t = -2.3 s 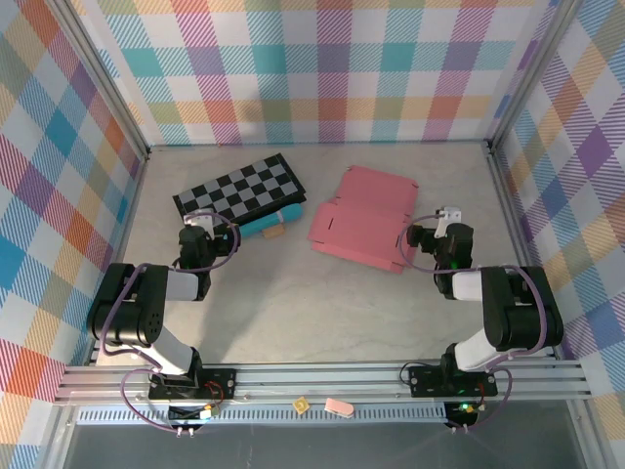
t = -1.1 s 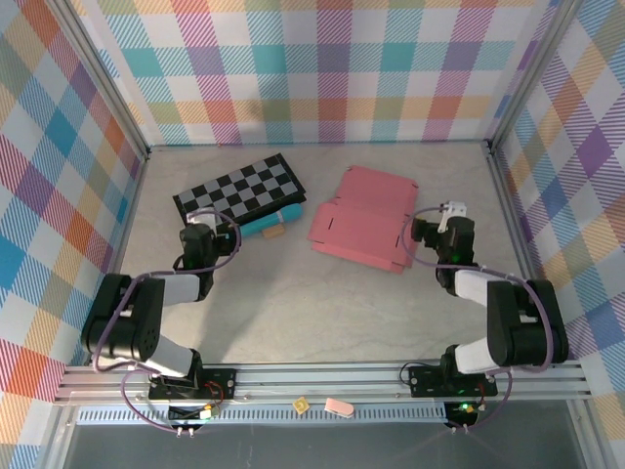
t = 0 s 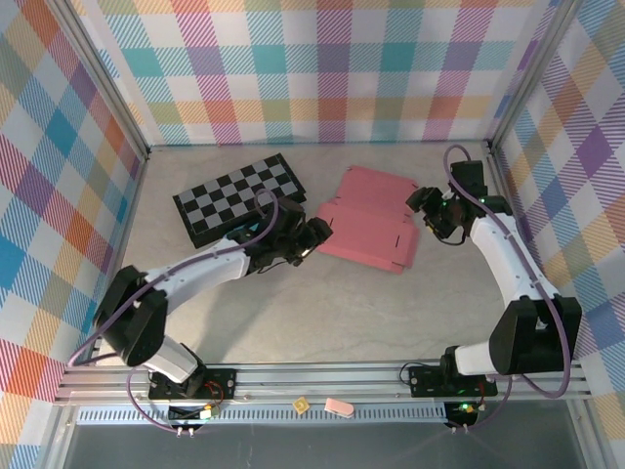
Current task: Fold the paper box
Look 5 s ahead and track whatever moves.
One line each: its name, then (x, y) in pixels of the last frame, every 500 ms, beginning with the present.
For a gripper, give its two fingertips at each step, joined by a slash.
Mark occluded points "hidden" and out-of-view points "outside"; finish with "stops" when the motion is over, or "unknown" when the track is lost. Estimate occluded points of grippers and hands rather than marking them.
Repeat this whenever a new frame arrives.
robot's left gripper: (311, 249)/(328, 234) (337, 271)/(350, 254) (343, 267)/(353, 250) (348, 261)/(356, 244) (346, 265)/(353, 247) (346, 264)/(353, 246) (347, 263)/(354, 245) (349, 261)/(354, 244) (347, 273)/(357, 252) stops
robot's right gripper: (411, 205)/(426, 222) (397, 214)/(411, 229) (395, 207)/(408, 220) (395, 212)/(408, 225) (396, 212)/(409, 225) (407, 210)/(421, 222) (401, 214)/(415, 226) (397, 215)/(409, 228) (396, 217)/(409, 231) (394, 221)/(406, 236) (393, 227)/(404, 242)

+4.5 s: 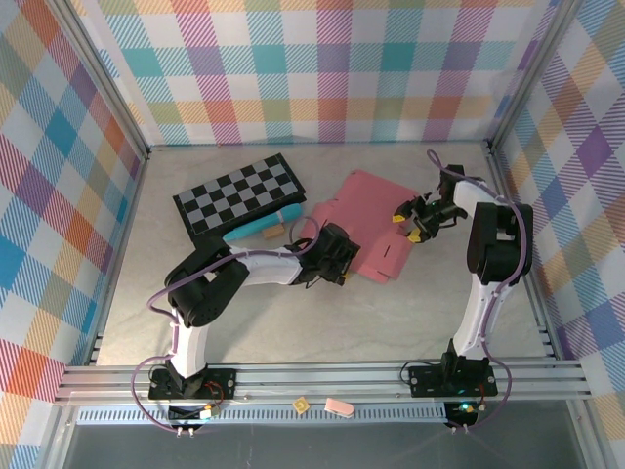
pink and white paper box: (363, 226) (364, 226) (364, 227) (372, 206) (344, 175) (330, 174) (331, 175) (332, 176) (346, 172) (362, 165) (376, 184)
robot's left gripper: (347, 271)/(356, 253) (348, 269)/(354, 252) (350, 262)/(353, 255) (360, 232)/(360, 231) (351, 183)/(351, 183) (339, 175)/(339, 175) (338, 179)/(338, 179) (338, 178)/(338, 178) (345, 176)/(346, 166) (327, 178)/(344, 155) (287, 192)/(316, 203)
robot's right gripper: (394, 222)/(406, 236) (393, 227)/(404, 242) (393, 229)/(403, 244) (403, 210)/(414, 224) (406, 172)/(418, 189) (380, 176)/(380, 204) (380, 170)/(376, 190) (380, 173)/(378, 184) (386, 172)/(386, 172) (416, 149)/(416, 150) (423, 149)/(423, 149)

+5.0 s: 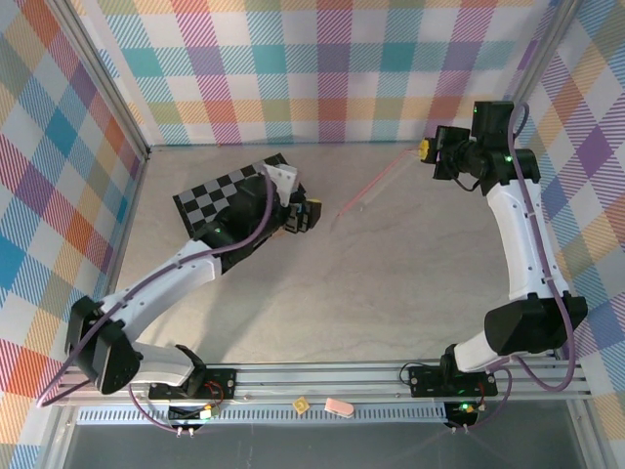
pink and white paper box: (376, 184) (377, 185) (377, 182) (377, 181) (375, 182) (362, 220) (355, 244) (356, 245) (356, 245) (358, 248) (361, 250)
robot's left gripper: (287, 192)/(316, 203) (302, 196)/(326, 218) (315, 210)/(337, 231) (333, 208)/(334, 208) (337, 189)/(338, 189) (309, 232)/(310, 233) (306, 234)/(307, 234) (307, 234)/(308, 234) (308, 234)/(308, 235) (302, 232)/(313, 237) (297, 220)/(309, 217)
robot's right gripper: (423, 149)/(423, 149) (425, 150)/(425, 151) (425, 147)/(425, 148) (424, 147)/(424, 148) (451, 102)/(450, 136) (413, 142)/(423, 169) (348, 178)/(358, 198) (341, 190)/(346, 202) (340, 194)/(343, 201) (342, 204)/(342, 204) (340, 209)/(340, 209)

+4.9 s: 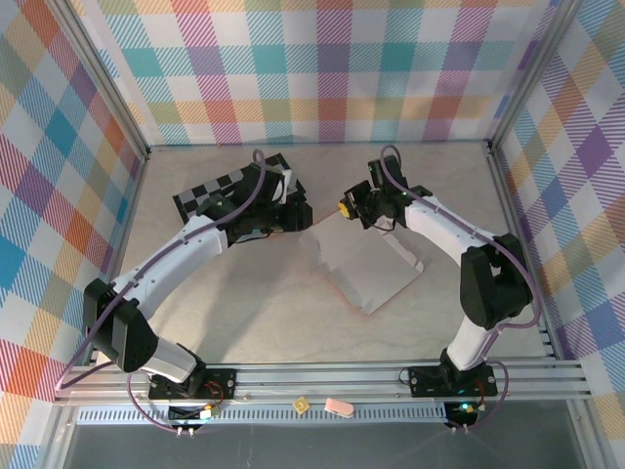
pink and white paper box: (360, 250) (362, 250) (364, 242) (369, 224) (370, 221) (368, 220) (367, 221) (367, 224) (364, 227) (361, 231) (360, 236)
robot's left gripper: (295, 218)/(309, 217) (308, 216)/(316, 209) (311, 194)/(319, 184) (331, 189)/(339, 172) (339, 188)/(346, 170) (327, 193)/(333, 181) (333, 190)/(337, 183) (338, 198)/(347, 187) (315, 199)/(327, 187) (278, 223)/(288, 215) (269, 230)/(279, 224)
robot's right gripper: (341, 208)/(341, 208) (343, 210)/(343, 210) (354, 191)/(354, 191) (371, 170)/(371, 170) (373, 170)/(373, 170) (375, 169)/(375, 169) (373, 169)/(373, 169) (373, 174)/(373, 174) (371, 181)/(372, 181) (352, 188)/(352, 189) (338, 204)/(338, 204)

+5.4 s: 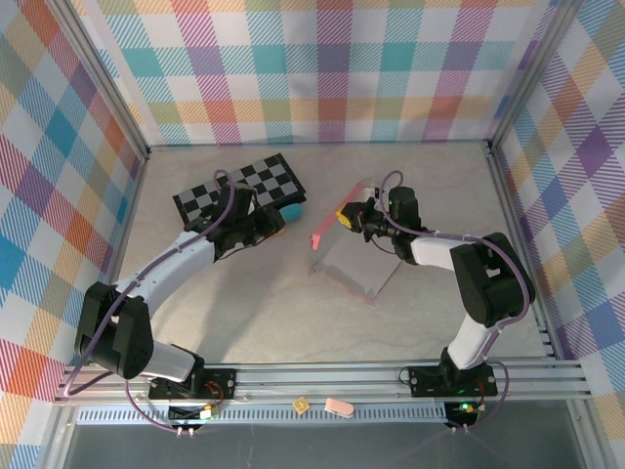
pink and white paper box: (362, 241) (363, 240) (363, 240) (369, 238) (374, 237) (374, 232) (372, 227) (370, 226) (367, 225) stops
robot's left gripper: (271, 228)/(280, 222) (281, 232)/(288, 228) (300, 266)/(307, 267) (312, 261)/(319, 264) (318, 257)/(325, 260) (322, 246)/(330, 249) (319, 241)/(329, 245) (317, 236)/(329, 240) (313, 231)/(327, 234) (313, 226)/(329, 229) (314, 219)/(327, 222)
robot's right gripper: (338, 212)/(338, 212) (344, 216)/(344, 216) (342, 215)/(342, 215) (343, 213)/(343, 213) (343, 209)/(343, 209) (349, 203)/(349, 203) (349, 201)/(349, 201) (346, 200)/(346, 200) stops

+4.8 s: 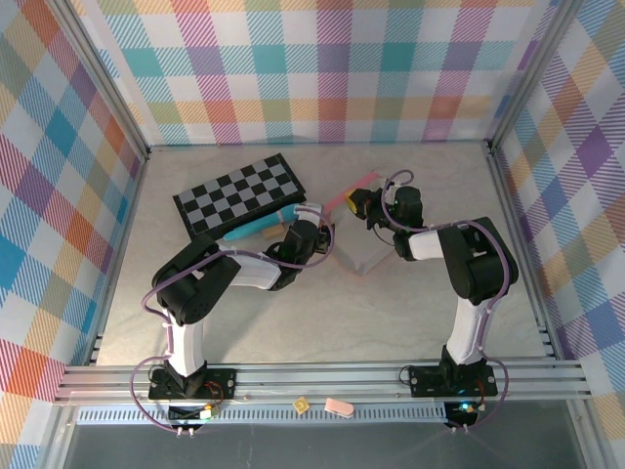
pink and white paper box: (365, 223) (365, 224) (364, 225) (362, 226) (358, 233) (353, 234) (349, 233) (349, 234) (351, 234) (352, 231) (353, 227)
robot's left gripper: (312, 220)/(328, 223) (318, 218)/(325, 219) (319, 214)/(320, 214) (318, 214)/(319, 214) (315, 217)/(316, 217) (312, 214)/(313, 214) (299, 212)/(300, 212) (300, 221)/(301, 221) (302, 217)/(303, 217) (304, 214)/(305, 214) (305, 210)/(305, 210)
robot's right gripper: (345, 196)/(345, 196) (346, 194)/(346, 195) (347, 193)/(347, 193) (347, 193)/(347, 193) (347, 191)/(349, 207) (362, 164)/(368, 187) (379, 155)/(392, 177) (368, 177)/(384, 193) (367, 183)/(384, 196) (365, 184)/(375, 193) (368, 169)/(383, 185)

